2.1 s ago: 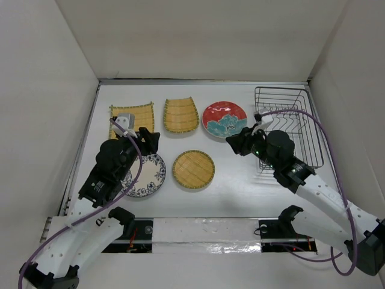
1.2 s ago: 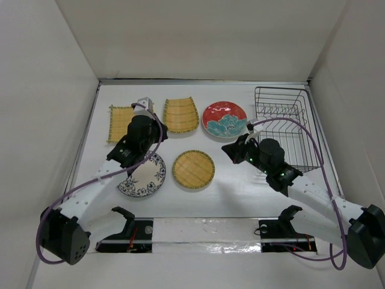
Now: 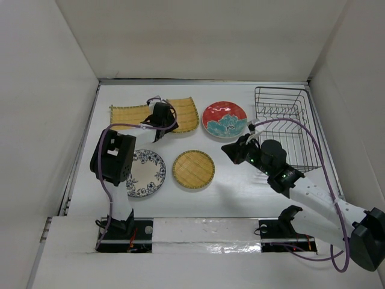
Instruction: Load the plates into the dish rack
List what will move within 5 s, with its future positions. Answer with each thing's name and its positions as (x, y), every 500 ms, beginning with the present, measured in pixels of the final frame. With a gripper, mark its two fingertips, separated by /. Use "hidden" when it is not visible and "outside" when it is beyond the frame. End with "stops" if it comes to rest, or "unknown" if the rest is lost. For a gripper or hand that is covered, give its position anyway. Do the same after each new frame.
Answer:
curved bamboo plate: (181, 115) (186, 113) (184, 114) (184, 115) (190, 122) (197, 130) (238, 102) (307, 90) (328, 89) (324, 93) (318, 94)
robot's left gripper: (166, 128)/(175, 124) (172, 122)/(173, 121) (161, 122)/(163, 121) (165, 128)/(167, 127) (174, 138)/(175, 138) (177, 142)/(178, 141) (172, 137)/(181, 142) (193, 150)/(200, 159) stops
robot's right gripper: (221, 147)/(221, 147) (221, 147)/(221, 147) (215, 150)/(224, 147) (208, 140)/(221, 138) (200, 133)/(209, 133) (203, 131)/(203, 131) (238, 106)/(239, 106) (316, 93)/(316, 93) (341, 93)/(342, 94) (330, 100)/(331, 100) (328, 98)/(328, 99)

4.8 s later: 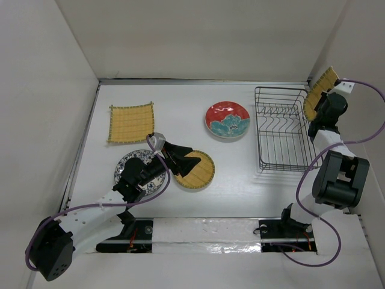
curved bamboo plate: (322, 94) (314, 94) (309, 95) (308, 98) (305, 101) (303, 106) (304, 111) hidden hidden (305, 112) (305, 112)
robot's left gripper: (192, 148)/(200, 157) (192, 149)/(200, 158) (193, 149)/(200, 158) (193, 149)/(201, 158) (193, 149)/(201, 158) (192, 148)/(200, 156) (192, 148)/(200, 156) (191, 149)/(197, 154) (172, 140)/(173, 141) (159, 132)/(162, 133) (150, 131)/(158, 132)
robot's right gripper: (330, 99)/(330, 99) (322, 98)/(323, 98) (316, 99)/(317, 99) (317, 103)/(317, 103) (314, 108)/(315, 108) (307, 115)/(318, 118) (316, 101)/(329, 106) (307, 92)/(307, 92) (209, 116)/(209, 116) (157, 143)/(163, 139) (156, 160)/(162, 156)

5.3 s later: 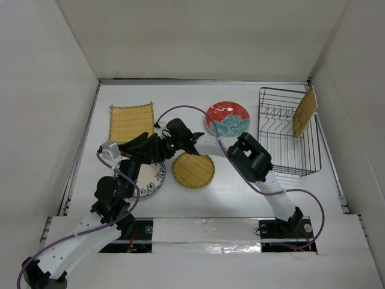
blue and white floral plate: (140, 173) (141, 178) (146, 173) (181, 131) (261, 84) (304, 83) (302, 87) (288, 88) hidden hidden hidden
robot's left gripper: (148, 132)/(156, 132) (145, 132)/(154, 132) (139, 134)/(147, 134) (139, 134)/(147, 134) (147, 135)/(156, 135) stops
robot's right gripper: (151, 163)/(156, 160) (154, 165)/(154, 164) (153, 160)/(153, 160) (192, 119)/(192, 119) (296, 80)/(296, 80) (325, 82)/(325, 82) (325, 69)/(325, 69) (310, 71)/(310, 71) (311, 85)/(312, 85) (311, 89)/(312, 89) (310, 101)/(310, 101)

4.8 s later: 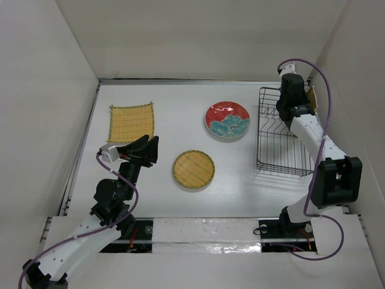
round bamboo plate: (194, 169) (194, 169) (194, 169) (194, 169) (194, 169) (204, 154) (222, 128) (240, 102) hidden hidden hidden
robot's right gripper: (308, 96)/(308, 96) (314, 105)/(315, 105) (307, 102)/(319, 104) (292, 86)/(299, 88) (212, 152)/(220, 150) (205, 165)/(213, 163) (200, 161)/(200, 161) (236, 112)/(236, 112) (311, 85)/(311, 85) (307, 91)/(307, 91) (301, 109)/(301, 109)

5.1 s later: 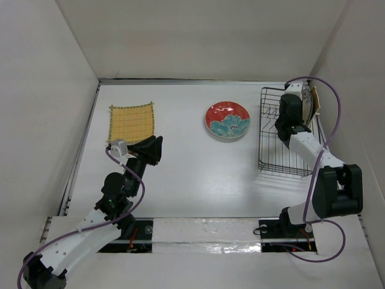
red and teal plate: (227, 120) (227, 120) (227, 120) (227, 120) (227, 120) (215, 128) (203, 136) (197, 131) (199, 139) (198, 143) (218, 134)
robot's left gripper: (155, 135)/(161, 136) (156, 135)/(162, 135) (176, 133)/(184, 133) (202, 131)/(214, 128) (208, 127)/(215, 124) (209, 128)/(211, 127) (184, 138)/(185, 137) (175, 131)/(177, 131) (177, 139)/(178, 138) (171, 136)/(176, 134) (164, 131)/(176, 128)
robot's right gripper: (299, 110)/(299, 110) (285, 118)/(297, 122) (285, 107)/(303, 116) (261, 126)/(264, 127) (249, 130)/(254, 130) (243, 132)/(252, 132) (231, 136)/(244, 136) (220, 128)/(233, 129) (209, 132)/(213, 132) (210, 129)/(210, 129) (226, 121)/(226, 121)

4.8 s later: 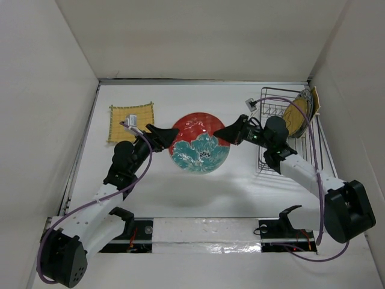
red and teal plate: (199, 143) (247, 121) (294, 98) (296, 100) (290, 108) (288, 112) stops
robot's left gripper: (168, 132)/(178, 129) (164, 128)/(168, 129) (176, 138)/(177, 138) (172, 136)/(174, 137) (171, 136)/(173, 137) (170, 136)/(173, 137) (166, 135)/(172, 135) (170, 133)/(171, 133) (143, 129)/(147, 123) (112, 147)/(118, 133) (112, 146)/(117, 134)
robot's right gripper: (214, 130)/(215, 130) (262, 101)/(263, 101) (310, 94)/(311, 94) (316, 91)/(316, 91) (302, 97)/(302, 97) (295, 101)/(299, 102) (290, 90)/(307, 96) (282, 102)/(282, 102) (224, 133)/(227, 132) (215, 141)/(217, 139) (215, 141)/(217, 140)

